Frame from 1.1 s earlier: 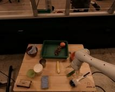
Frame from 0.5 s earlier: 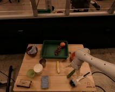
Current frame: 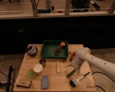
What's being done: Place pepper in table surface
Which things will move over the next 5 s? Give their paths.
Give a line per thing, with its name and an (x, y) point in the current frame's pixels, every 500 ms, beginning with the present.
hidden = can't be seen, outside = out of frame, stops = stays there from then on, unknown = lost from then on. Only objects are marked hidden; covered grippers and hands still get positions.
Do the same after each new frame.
green pepper: (71, 73) (72, 76) stops

